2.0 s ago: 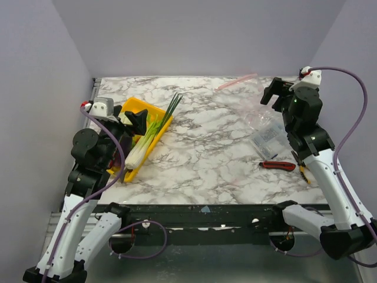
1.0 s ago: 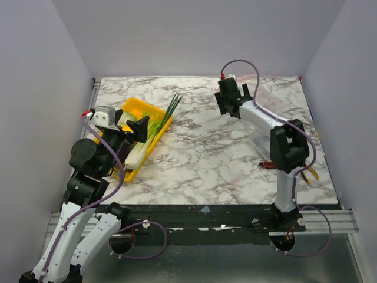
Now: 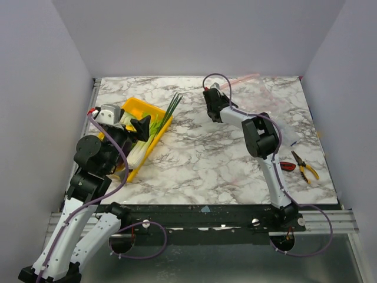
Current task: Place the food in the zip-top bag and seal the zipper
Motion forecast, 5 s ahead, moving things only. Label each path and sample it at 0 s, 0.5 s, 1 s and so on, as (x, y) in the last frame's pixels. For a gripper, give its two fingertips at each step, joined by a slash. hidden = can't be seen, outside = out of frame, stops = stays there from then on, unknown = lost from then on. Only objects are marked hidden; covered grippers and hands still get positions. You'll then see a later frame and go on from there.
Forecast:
clear zip-top bag: (254, 101) (240, 106) (203, 124) (207, 141) (213, 149) (215, 150) (216, 150) (215, 146) (215, 141) (214, 140) (214, 136)
robot's left gripper: (125, 109)/(150, 115) (132, 110)/(155, 115) (142, 112)/(164, 117) (151, 131)/(167, 125) (168, 150)/(174, 136) (174, 143)/(176, 128) (183, 130)/(184, 123) (190, 134)/(190, 132) (189, 121)/(189, 121) (198, 125)/(198, 125) (197, 122)/(197, 122)
robot's right gripper: (236, 107)/(237, 106) (221, 111)/(221, 111) (213, 137)/(213, 137) (217, 140)/(217, 140) (221, 140)/(221, 139) (223, 138)/(223, 138) (223, 138)/(223, 138) (223, 138)/(223, 138) (216, 144)/(232, 138) (216, 130)/(233, 129) (207, 107)/(228, 110)

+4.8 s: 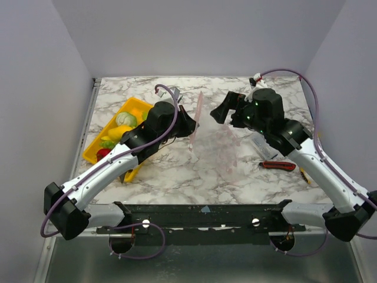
clear zip-top bag: (215, 139) (213, 133) (213, 130) (213, 129) (214, 129) (213, 127) (206, 109) (211, 104) (215, 116) (212, 120) (215, 121)
robot's left gripper: (198, 124)/(198, 124) (197, 119)/(197, 119) (199, 118)/(199, 118) (200, 117)/(200, 117) (201, 116)/(201, 116) (199, 116)/(199, 116) (190, 112)/(190, 112) (192, 121)/(195, 119) (186, 137)/(201, 132) (195, 127)/(207, 125) (193, 133)/(201, 130)
robot's right gripper: (212, 112)/(231, 115) (204, 99)/(225, 102) (201, 100)/(223, 101) (204, 101)/(219, 101) (200, 101)/(216, 102) (204, 104)/(208, 104) (213, 86)/(213, 86) (207, 97)/(207, 97) (203, 110)/(203, 110) (204, 110)/(204, 110) (218, 104)/(218, 104)

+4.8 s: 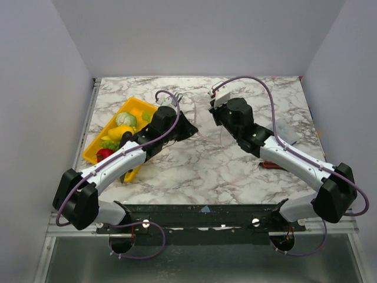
clear zip-top bag: (213, 121) (218, 120) (223, 119) (225, 120) (226, 120) (221, 119) (214, 119) (208, 118) (198, 115) stops
green onion: (165, 117) (165, 117) (165, 117) (165, 117) (165, 117) (152, 113) (153, 101) (162, 94) (167, 90) (165, 91) (180, 94)
robot's left gripper: (195, 130)/(198, 129) (179, 128)/(197, 127) (158, 106)/(178, 106) (164, 92)/(182, 96) (170, 106)/(174, 107) (161, 84)/(162, 85) (152, 78)/(153, 78) (156, 70)/(156, 71) (154, 68)/(154, 68) (154, 69)/(154, 70) (170, 70)/(171, 70)
robot's right gripper: (214, 105)/(214, 105) (218, 104)/(218, 104) (217, 105)/(217, 105) (220, 105)/(220, 105) (220, 105)/(220, 105) (216, 106)/(216, 106) (207, 102)/(207, 102) (203, 102)/(203, 102) (198, 97)/(198, 97) stops

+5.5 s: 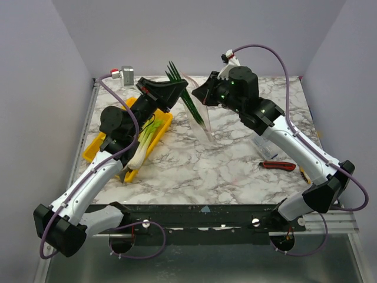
clear zip-top bag: (200, 113) (206, 116) (216, 116) (208, 113) (200, 107) (201, 108) (202, 110) (208, 114) (214, 118) (227, 122) (217, 128)
green onion: (190, 103) (198, 110) (202, 113) (200, 113) (201, 113) (208, 124) (210, 126) (215, 129) (222, 132) (232, 138) (214, 130)
robot's left gripper: (186, 81)/(187, 81) (195, 91)/(195, 91) (198, 95)/(199, 96) (191, 91)/(192, 91) (196, 101)/(208, 109) (178, 99)/(194, 101) (186, 114)/(201, 112) (199, 117)/(203, 116) (212, 120)/(212, 120) (221, 131)/(221, 131) (207, 126)/(207, 126)
robot's right gripper: (193, 92)/(193, 92) (194, 91)/(194, 91) (196, 90)/(197, 90) (194, 87)/(194, 87) (195, 83)/(195, 83) (197, 87)/(197, 87) (198, 90)/(198, 90) (202, 96)/(202, 96) (209, 100)/(209, 100) (232, 91)/(232, 91) (219, 96)/(219, 96)

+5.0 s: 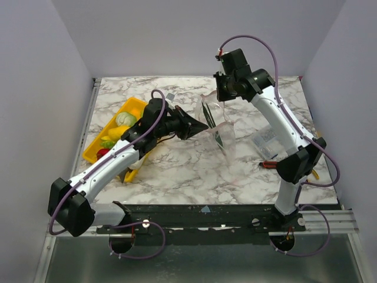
clear zip-top bag: (218, 129) (207, 127) (202, 127) (218, 116) (226, 117) (226, 118) (226, 119) (224, 120) (224, 120) (222, 120) (221, 120)
green onion: (215, 130) (205, 127) (191, 127) (214, 118) (222, 116) (221, 117) (221, 117) (219, 119) (219, 119) (215, 121) (212, 124)
purple eggplant: hidden hidden hidden hidden hidden hidden hidden (124, 148) (138, 110) (174, 107) (204, 109)
robot's left gripper: (208, 127)/(208, 127) (198, 116)/(198, 116) (196, 113)/(196, 113) (201, 123)/(208, 113) (160, 120)/(179, 118) (125, 134)/(147, 131) (118, 141)/(137, 137) (116, 141)/(125, 138) (130, 104)/(139, 101) (186, 106)/(190, 109) (194, 100)/(198, 103)
robot's right gripper: (219, 97)/(219, 97) (214, 95)/(214, 95) (207, 94)/(207, 94) (221, 96)/(221, 96) (224, 95)/(224, 95) (223, 96)/(223, 96) (222, 96)/(222, 96) (220, 99)/(220, 99) (219, 98)/(219, 98) (216, 98)/(216, 98) (214, 97)/(214, 97)

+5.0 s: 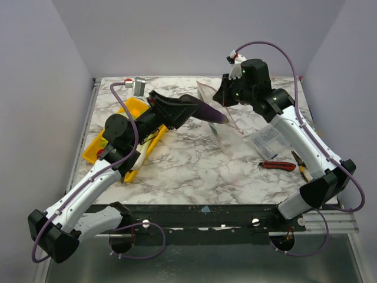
clear zip-top bag: (221, 120) (219, 120) (217, 120) (218, 119) (218, 118) (219, 119) (220, 119) (219, 121) (213, 132) (209, 134) (210, 131)
green onion: (212, 124) (212, 126) (213, 124) (212, 122) (211, 120) (212, 122) (213, 123) (212, 126) (205, 137) (199, 139) (199, 133)
purple eggplant: (204, 109) (208, 106) (214, 115) (221, 125) (228, 134) (231, 137) (233, 138) (231, 141) (220, 149) (211, 151) (210, 151)
robot's left gripper: (194, 100)/(198, 104) (199, 97)/(204, 96) (210, 112)/(216, 107) (204, 119)/(218, 109) (189, 118)/(205, 111) (202, 128)/(217, 124) (212, 124)/(221, 121) (225, 125)/(225, 125) (214, 130)/(214, 130) (203, 125)/(203, 125) (207, 136)/(207, 136)
robot's right gripper: (214, 97)/(214, 97) (213, 98)/(213, 98) (213, 97)/(213, 97) (213, 97)/(213, 97) (213, 97)/(213, 97) (212, 97)/(212, 97) (214, 100)/(214, 100) (220, 103)/(220, 103) (210, 98)/(210, 98) (202, 100)/(202, 100) (214, 111)/(214, 111)

